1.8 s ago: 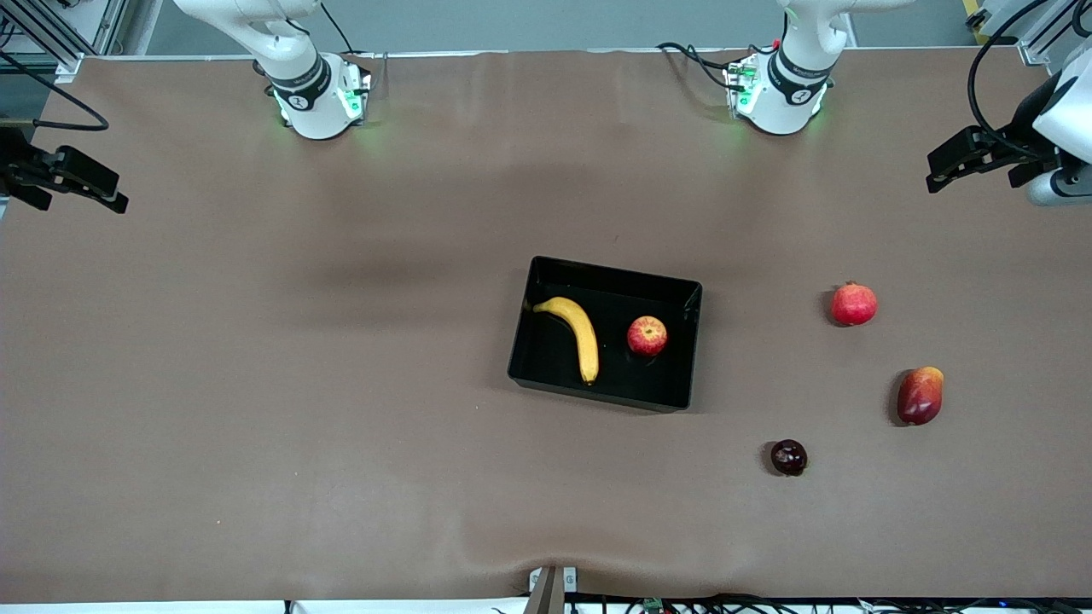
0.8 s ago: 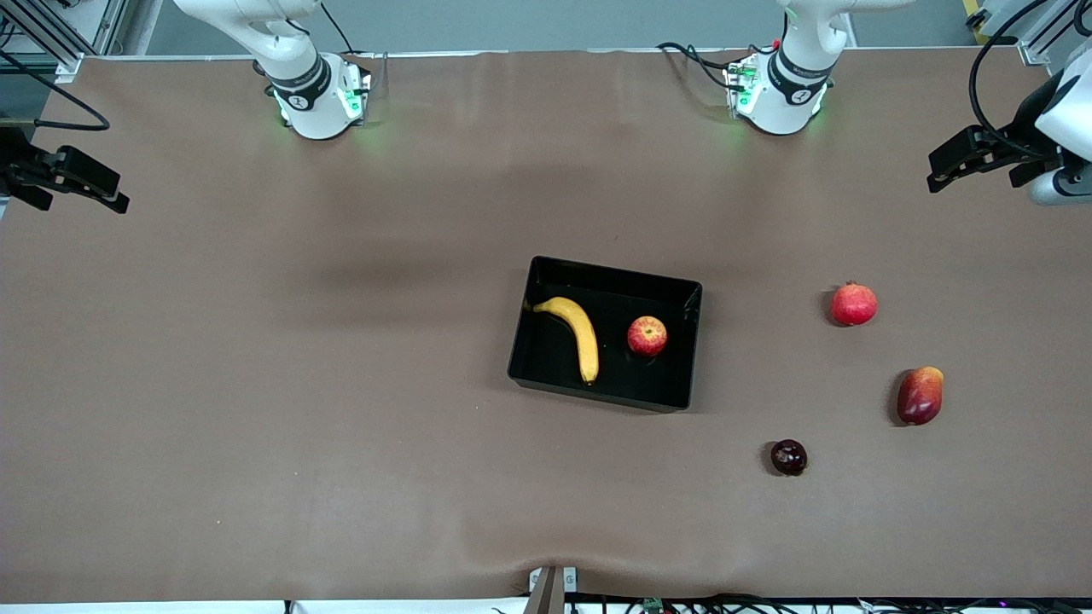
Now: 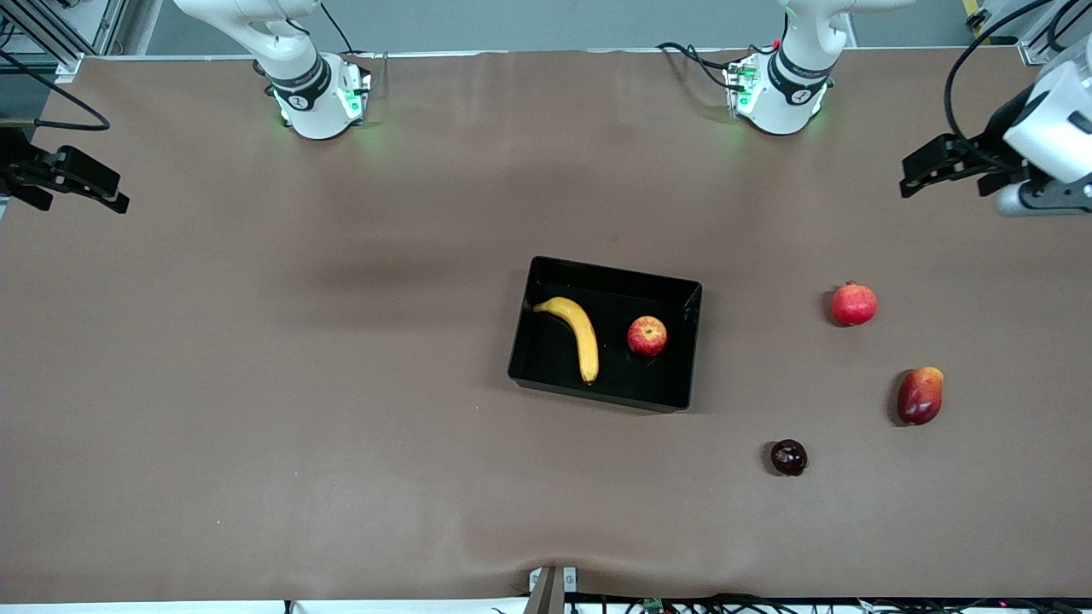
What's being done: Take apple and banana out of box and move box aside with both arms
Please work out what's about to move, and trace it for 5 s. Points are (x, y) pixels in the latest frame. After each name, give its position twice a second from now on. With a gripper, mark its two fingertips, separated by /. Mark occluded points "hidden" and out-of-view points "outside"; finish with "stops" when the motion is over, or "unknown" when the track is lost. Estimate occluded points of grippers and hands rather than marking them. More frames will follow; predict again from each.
robot's left gripper: (904, 192)/(975, 190) (830, 218)/(897, 215) (751, 247)/(814, 245) (669, 272)/(727, 265) (605, 301)/(656, 292) (582, 320)/(631, 314) (590, 330)/(636, 326) (620, 329)/(665, 324) (624, 335)/(668, 330) stops

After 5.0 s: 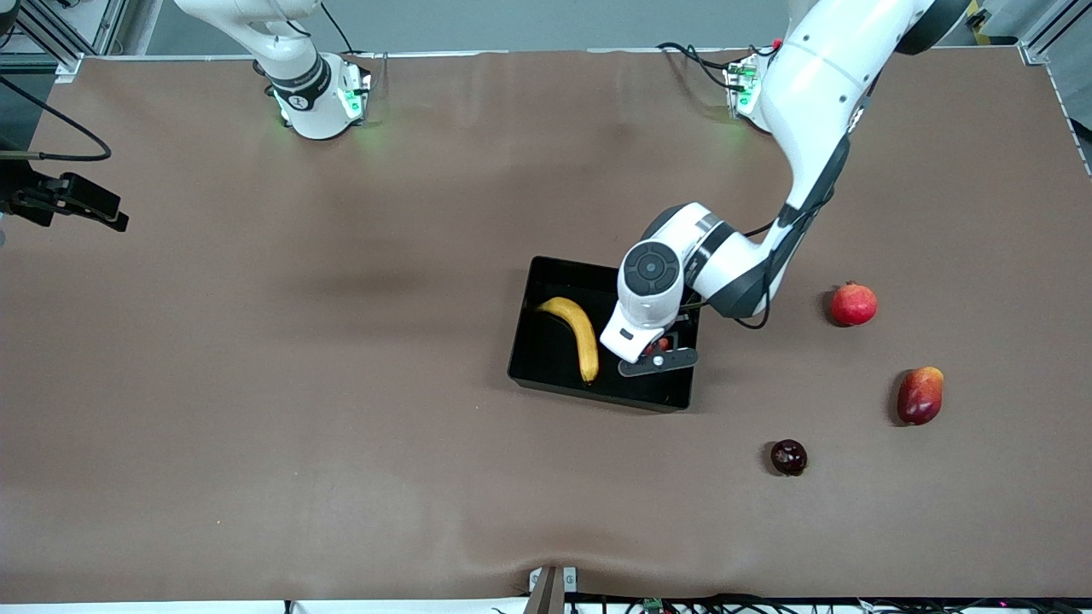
red apple: (657, 334) (691, 319) (755, 326) (820, 336) (852, 350) (852, 364) (815, 365) (797, 359) stops
robot's left gripper: (628, 341)/(665, 334) (655, 325)/(697, 313) (739, 331)/(785, 319) (804, 339)/(849, 330) (834, 356)/(875, 348) (843, 369)/(882, 361) (798, 370)/(836, 365) (779, 361)/(815, 357) (782, 368)/(830, 360) (843, 367)/(902, 353) (848, 357)/(909, 342)
robot's right gripper: (53, 220)/(123, 225) (55, 220)/(125, 225) (60, 222)/(130, 226) (62, 222)/(132, 226) (64, 223)/(133, 226) (64, 223)/(133, 226) (68, 226)/(137, 229) (71, 226)/(140, 229) (75, 227)/(143, 230) (94, 231)/(162, 233) (111, 237)/(177, 240)

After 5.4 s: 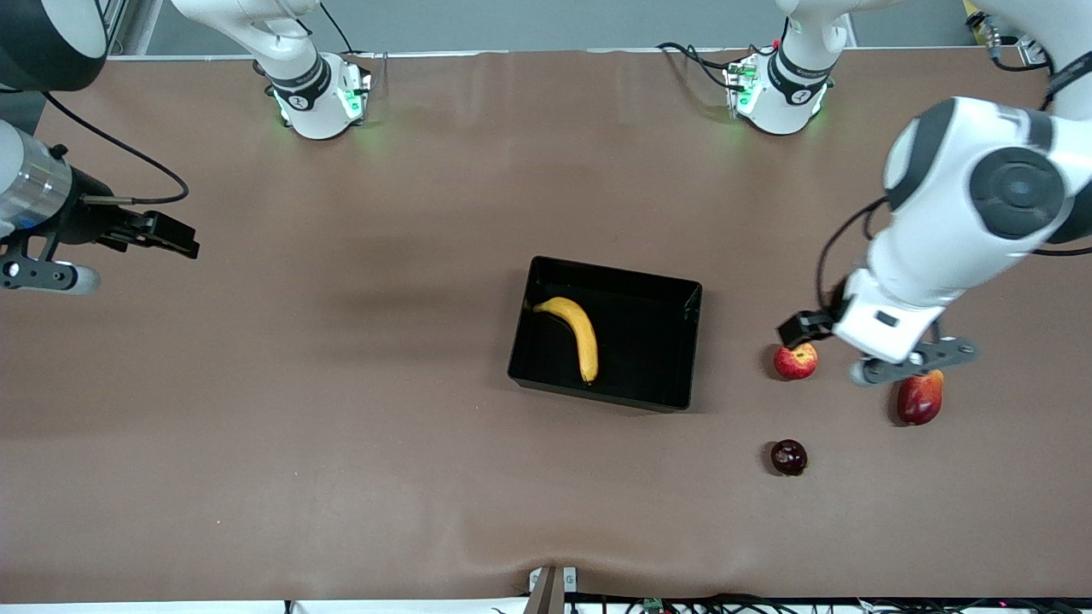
robot's left gripper: (791, 345)/(850, 330) (694, 344)/(749, 328) (597, 362)/(645, 343) (579, 367)/(624, 349) (559, 353)/(604, 337) (560, 335)/(604, 322) (562, 335)/(606, 324) (564, 333)/(609, 325) (559, 336)/(603, 331) (572, 336)/(591, 334) (570, 334)/(589, 332)
robot's right gripper: (129, 245)/(194, 251) (133, 248)/(198, 255) (131, 248)/(197, 255) (133, 249)/(198, 255) (177, 258)/(240, 270) (228, 289)/(287, 301) (238, 296)/(297, 307) (252, 294)/(311, 301) stops

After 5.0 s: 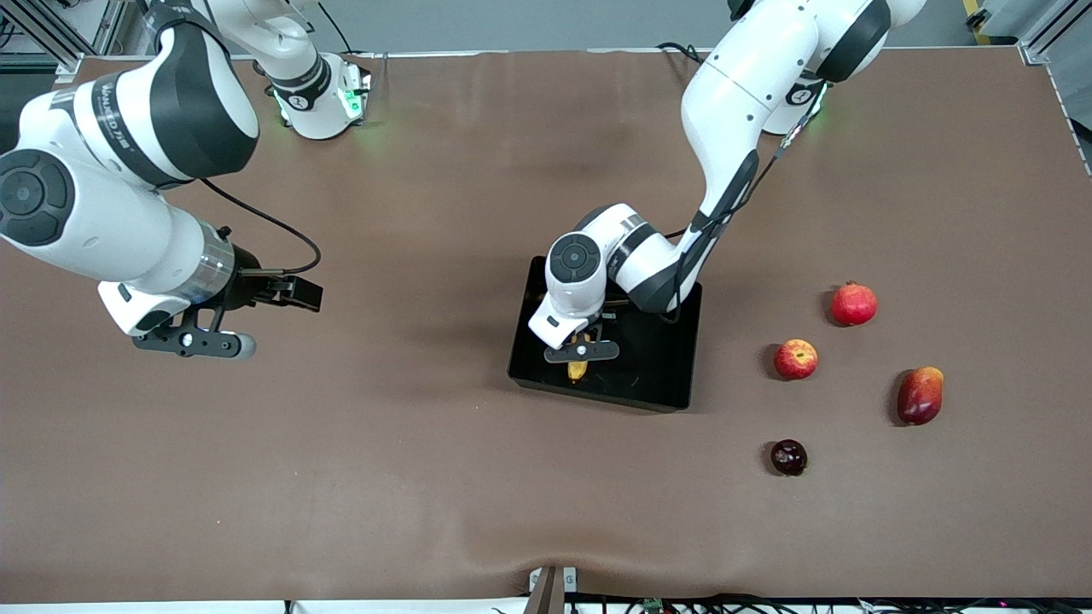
yellow banana: (575, 331) (581, 320) (624, 313) (717, 313) (802, 316) (853, 318) (897, 324) (928, 338) (910, 372) (877, 392) (869, 398)
black rectangular box: (606, 334) (606, 334) (606, 334) (606, 334) (606, 334) (606, 334) (606, 334) (606, 334) (607, 335) (600, 341) (531, 361)
robot's left gripper: (570, 334)/(588, 332) (580, 324)/(600, 322) (618, 317)/(640, 313) (722, 319)/(748, 318) (801, 324)/(827, 326) (856, 322)/(881, 325) (918, 318)/(941, 326) (922, 344)/(941, 358) (900, 380)/(916, 396) (865, 397)/(880, 413) (858, 404)/(873, 420)
robot's right gripper: (256, 300)/(315, 304) (282, 308)/(341, 311) (321, 319)/(378, 319) (396, 327)/(450, 327) (470, 323)/(519, 329) (497, 312)/(543, 320) (500, 315)/(544, 323) (510, 321)/(535, 324) (523, 324)/(524, 324) (522, 326)/(524, 326) (436, 342)/(438, 343)

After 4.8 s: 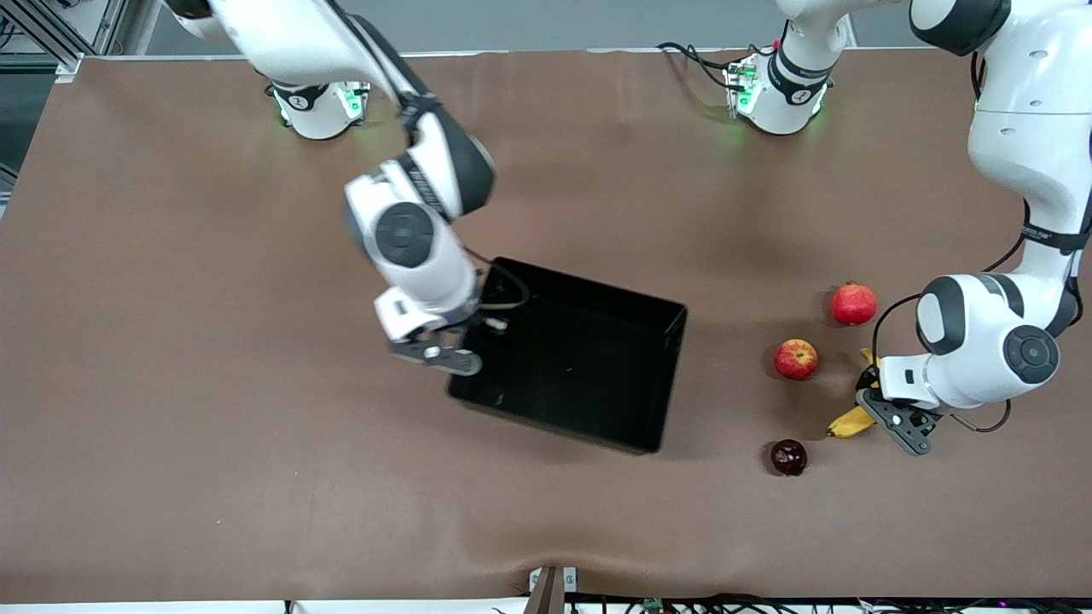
black rectangular box: (568, 355) (464, 371) (342, 385) (248, 386) (222, 382) stops
robot's left gripper: (860, 403)/(875, 418) (860, 403)/(874, 419) (853, 397)/(882, 428) (884, 388)/(927, 428) (888, 355)/(944, 386) (878, 320)/(942, 333) (891, 300)/(961, 303) (933, 275)/(1008, 274) (973, 249)/(1053, 244) (987, 221)/(1072, 214) (1001, 208)/(1088, 198)
robot's right gripper: (475, 335)/(477, 335) (374, 349)/(375, 350) (256, 372)/(257, 373) (163, 383)/(165, 383) (136, 370)/(137, 370) (145, 377)/(147, 378) (140, 381)/(149, 381) (121, 383)/(160, 383) (83, 415)/(136, 408) (117, 382)/(179, 372) (86, 290)/(153, 283)

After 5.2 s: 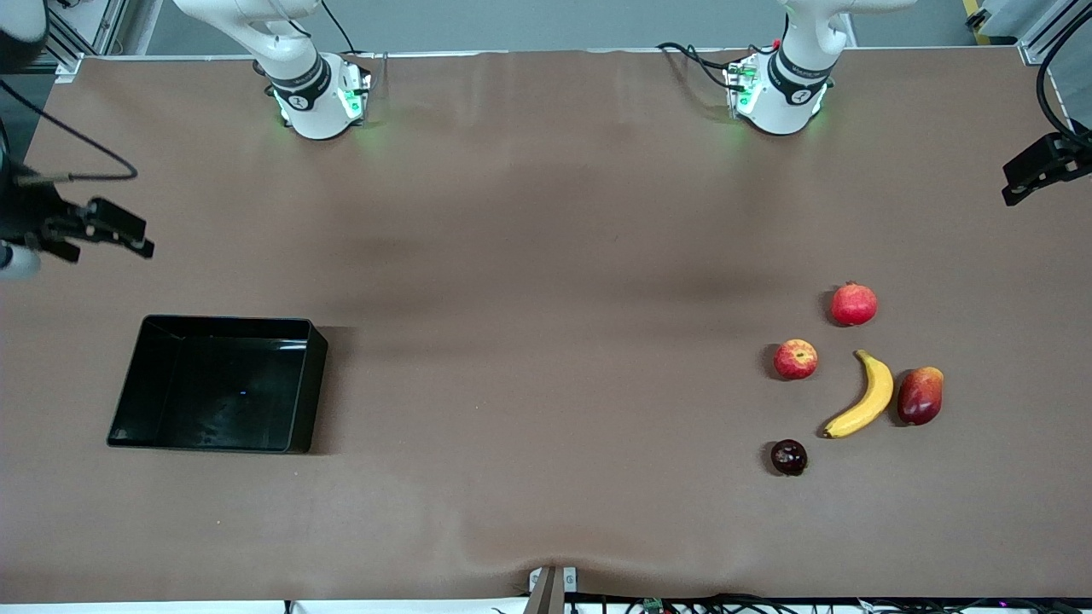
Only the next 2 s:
robot's left gripper: (1007, 201)/outside (1003, 197)/(1088, 188) (993, 195)/(1076, 186) (983, 188)/(1065, 181) (947, 182)/(1024, 179)
robot's right gripper: (81, 257)/(149, 253) (62, 202)/(132, 204) (54, 202)/(122, 205) stops

